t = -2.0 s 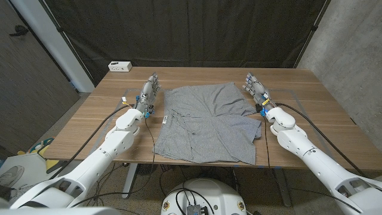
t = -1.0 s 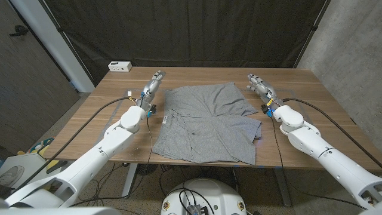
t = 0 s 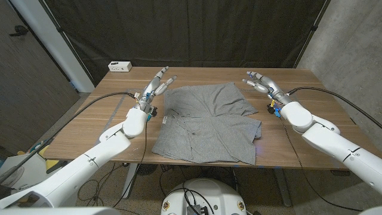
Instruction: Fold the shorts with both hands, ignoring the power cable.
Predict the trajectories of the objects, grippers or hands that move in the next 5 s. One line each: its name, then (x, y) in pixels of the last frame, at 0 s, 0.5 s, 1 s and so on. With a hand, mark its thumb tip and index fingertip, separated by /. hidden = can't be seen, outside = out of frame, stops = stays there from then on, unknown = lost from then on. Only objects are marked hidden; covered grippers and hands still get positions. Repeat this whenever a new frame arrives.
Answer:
left robot hand: (176, 76)/(168, 67) (179, 81)/(171, 68) (181, 86)/(173, 70) (183, 93)/(174, 75) (184, 99)/(176, 80) (183, 105)/(176, 85) (180, 110)/(175, 91) (177, 116)/(174, 96) (176, 122)/(175, 102) (175, 127)/(174, 107) (172, 131)/(173, 112)
right robot hand: (242, 80)/(247, 73) (242, 85)/(246, 74) (241, 89)/(246, 76) (242, 94)/(245, 80) (243, 101)/(246, 85) (243, 108)/(246, 92) (243, 115)/(246, 99) (245, 122)/(247, 107) (246, 128)/(248, 114) (245, 134)/(248, 120) (243, 141)/(246, 126)

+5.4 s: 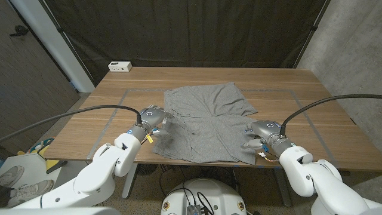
grey shorts: (207, 124) (207, 124) (207, 124) (207, 124) (207, 124) (208, 123) (209, 121) (208, 120) (207, 116) (205, 114) (203, 114)
left robot hand: (170, 135)/(173, 116) (168, 140)/(171, 122) (167, 143)/(171, 127) (167, 146)/(171, 131) (169, 148)/(172, 134) (171, 147)/(173, 136) (169, 144)/(171, 137) (167, 143)/(169, 137) (162, 137)/(167, 130) (158, 130)/(164, 122) (152, 123)/(159, 115)
right robot hand: (241, 146)/(245, 131) (241, 150)/(244, 135) (241, 153)/(244, 138) (241, 155)/(244, 140) (242, 156)/(244, 141) (244, 155)/(244, 145) (247, 153)/(245, 148) (248, 153)/(246, 147) (249, 145)/(247, 139) (249, 138)/(247, 131) (249, 130)/(246, 124)

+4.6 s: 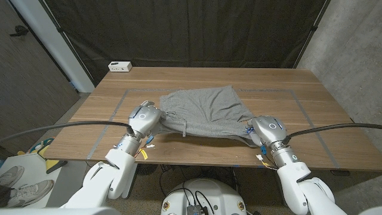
grey shorts: (205, 114) (202, 114) (200, 113) (197, 112) (195, 111) (194, 111) (194, 111) (193, 111) (192, 110) (191, 109) (190, 107)
left robot hand: (158, 129)/(164, 121) (151, 122)/(158, 114) (146, 117)/(153, 110) (143, 112)/(149, 106) (142, 108)/(148, 102) (142, 104)/(148, 99) (145, 100)/(150, 95) (147, 97)/(152, 92) stops
right robot hand: (249, 136)/(247, 130) (249, 129)/(246, 122) (247, 122)/(243, 115) (245, 115)/(241, 109) (243, 109)/(239, 103) (240, 104)/(237, 100) (240, 101)/(236, 98) (237, 96)/(234, 94) (233, 93)/(230, 90) (229, 91)/(226, 88) (225, 87)/(223, 85)

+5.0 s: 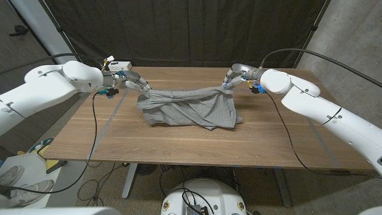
left robot hand: (149, 96)/(151, 90) (146, 94)/(148, 89) (143, 92)/(145, 87) (143, 91)/(145, 86) (142, 89)/(146, 85) (139, 87)/(146, 85) (145, 79)/(150, 76) (152, 70)/(146, 66) (152, 74)/(143, 63) (156, 81)/(145, 66) (159, 93)/(149, 73)
right robot hand: (225, 87)/(223, 85) (222, 84)/(220, 81) (220, 81)/(217, 78) (218, 79)/(216, 76) (218, 78)/(215, 74) (217, 80)/(214, 72) (217, 77)/(215, 69) (215, 74)/(215, 67) (213, 76)/(215, 67) (209, 82)/(211, 70) (206, 90)/(208, 78)

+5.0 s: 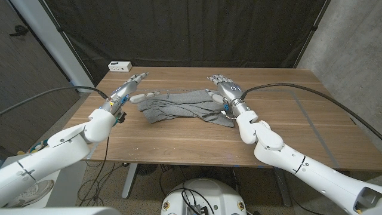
left robot hand: (159, 93)/(149, 73) (157, 104)/(150, 82) (155, 108)/(152, 87) (156, 112)/(153, 92) (155, 115)/(154, 97) (156, 118)/(155, 101) (158, 120)/(157, 105) (161, 122)/(158, 107) (156, 115)/(158, 106) (155, 107)/(155, 96) (157, 99)/(153, 82)
right robot hand: (206, 90)/(208, 78) (204, 97)/(205, 85) (204, 103)/(205, 90) (204, 108)/(207, 96) (204, 112)/(206, 101) (204, 115)/(206, 105) (204, 116)/(206, 106) stops

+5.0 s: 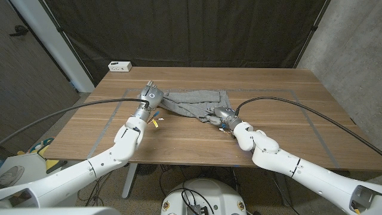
grey shorts: (190, 103) (191, 102) (192, 100) (193, 99) (195, 98) (197, 97) (199, 95) (201, 94) (205, 93) (208, 93) (209, 93)
left robot hand: (157, 99)/(153, 82) (159, 92)/(156, 76) (161, 85)/(159, 69) (165, 78)/(164, 63) (169, 72)/(170, 57) (174, 68)/(177, 55) (180, 65)/(184, 53) (186, 64)/(191, 52) (193, 63)/(198, 52) (202, 62)/(207, 52) (209, 62)/(215, 53)

